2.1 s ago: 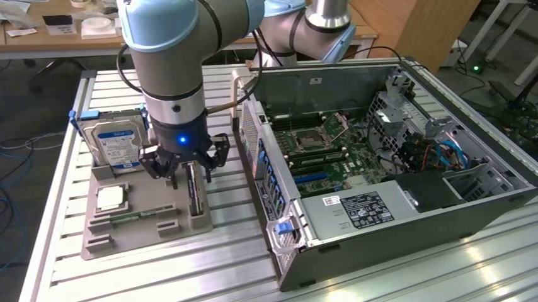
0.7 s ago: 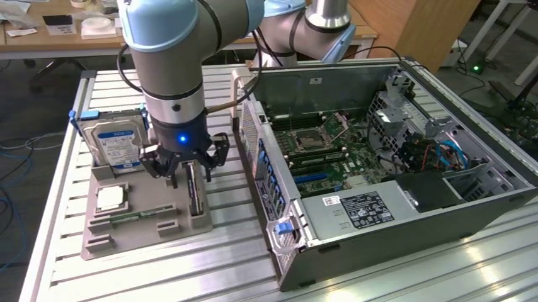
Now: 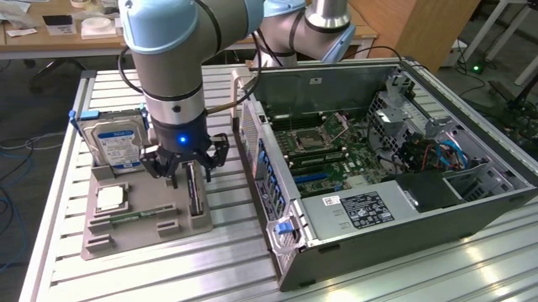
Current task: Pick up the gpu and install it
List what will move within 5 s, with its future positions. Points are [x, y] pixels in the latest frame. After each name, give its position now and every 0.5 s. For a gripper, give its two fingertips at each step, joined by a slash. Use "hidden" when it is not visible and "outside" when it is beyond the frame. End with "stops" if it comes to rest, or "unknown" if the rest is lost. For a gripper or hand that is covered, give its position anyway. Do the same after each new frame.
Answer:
gripper: [206, 180]/[176, 186] [206, 182]/[177, 187] [206, 182]/[177, 187] [206, 182]/[177, 188] [206, 183]/[177, 188] [204, 184]/[179, 189] [198, 186]/[185, 188] [197, 186]/[187, 188] [197, 186]/[187, 188] [196, 184]/[186, 186] [195, 178]/[185, 180]

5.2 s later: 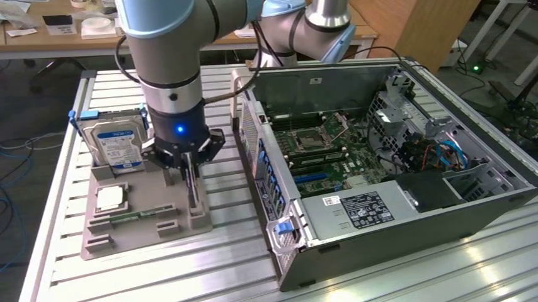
graphics card: [192, 183] [191, 177] [190, 172] [189, 170] [189, 170] [188, 168] [188, 166] [188, 164] [188, 163] stops
gripper: [195, 176]/[185, 178] [194, 171]/[184, 173] [194, 166]/[183, 167] [193, 164]/[183, 166] [193, 164]/[183, 166] [193, 163]/[182, 164] [193, 160]/[182, 162] [193, 159]/[182, 161] [193, 158]/[181, 159] stops

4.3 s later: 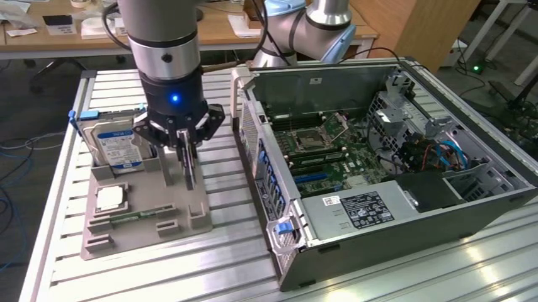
graphics card: [187, 162] [187, 160] [187, 158] [186, 156] [186, 154] [186, 153] [186, 152] [186, 152] stops
gripper: [192, 157]/[181, 159] [192, 155]/[181, 156] [192, 153]/[181, 154] [192, 150]/[180, 151] [191, 149]/[180, 151] [191, 148]/[180, 150] stops

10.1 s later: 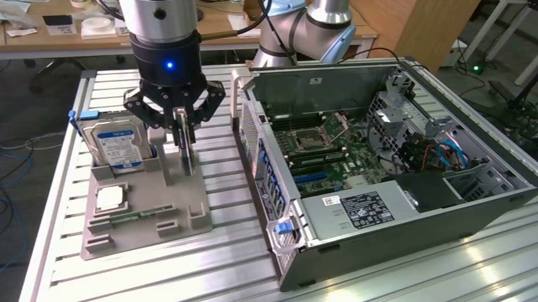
graphics card: [184, 142] [184, 141] [184, 140] [184, 138] [183, 136] [183, 135] [182, 132] [182, 128] [181, 122] [180, 114] [179, 108]
gripper: [190, 142]/[178, 143] [190, 141]/[178, 143] [190, 140]/[178, 142] [190, 138]/[178, 140] [190, 137]/[178, 139] [190, 136]/[177, 138] [189, 133]/[177, 135] [189, 130]/[176, 131] [188, 124]/[175, 126] [187, 117]/[174, 119] [187, 112]/[173, 114]

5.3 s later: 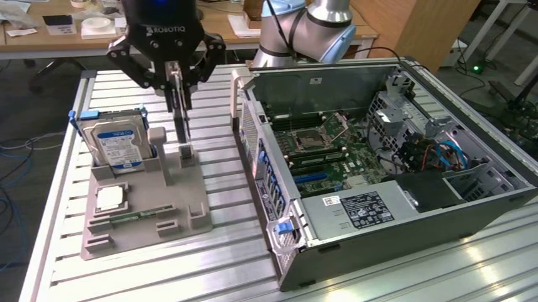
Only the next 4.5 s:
graphics card: [178, 104] [177, 96] [176, 88] [180, 82] [188, 78] [202, 78] [216, 78] [231, 77] [245, 76] [260, 76]
gripper: [186, 108]/[173, 110] [185, 102]/[171, 103] [184, 95]/[170, 96] [184, 87]/[169, 88] [196, 86]/[182, 87] [208, 85]/[194, 86] [219, 84]/[205, 85] [232, 83]/[219, 84] [245, 82]/[232, 83] [259, 81]/[246, 82]

